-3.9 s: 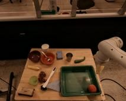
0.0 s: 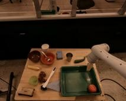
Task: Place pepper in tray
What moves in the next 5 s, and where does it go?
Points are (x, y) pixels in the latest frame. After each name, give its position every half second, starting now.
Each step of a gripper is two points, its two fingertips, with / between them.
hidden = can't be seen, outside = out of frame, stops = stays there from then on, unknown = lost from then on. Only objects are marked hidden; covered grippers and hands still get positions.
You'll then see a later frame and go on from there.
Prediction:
robot's right gripper: (87, 70)/(85, 59) (87, 70)/(85, 58) (86, 69)/(85, 58) (85, 66)/(82, 55) (84, 64)/(80, 54) (83, 64)/(78, 54) (83, 64)/(78, 55) (83, 65)/(78, 56) (81, 65)/(78, 59) (80, 62)/(79, 61) (80, 60)/(79, 59)

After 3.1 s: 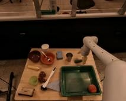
green chili pepper: (80, 61) (80, 60) (80, 60) (80, 60) (80, 59) (80, 59) (81, 59) (81, 61) (81, 63) (82, 65) (82, 67)
robot's right gripper: (83, 64)/(78, 55) (83, 66)/(78, 56) (81, 64)/(78, 59) (80, 62)/(79, 61) (80, 59)/(79, 59) (80, 60)/(79, 59) (80, 60)/(80, 59) (81, 60)/(81, 60) (82, 61)/(81, 61) (83, 64)/(83, 63) (85, 67)/(84, 66)

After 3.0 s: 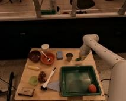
green chili pepper: (81, 59) (81, 61) (81, 63) (82, 65) (82, 67) (83, 69) (83, 72) (84, 74) (84, 76) (84, 78) (85, 80)
robot's right gripper: (80, 60)/(80, 59) (81, 60)/(81, 60) (82, 61)/(81, 61) (83, 64)/(83, 63) (85, 67)/(84, 66) (86, 70)/(85, 70) (86, 74)/(85, 73) (86, 76)/(85, 76) (86, 78)/(85, 78) (86, 80)/(85, 79) (86, 81)/(85, 80)

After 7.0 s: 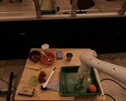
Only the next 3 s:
robot's right gripper: (89, 84)/(74, 79) (87, 83)/(73, 78) (87, 82)/(73, 77) stops

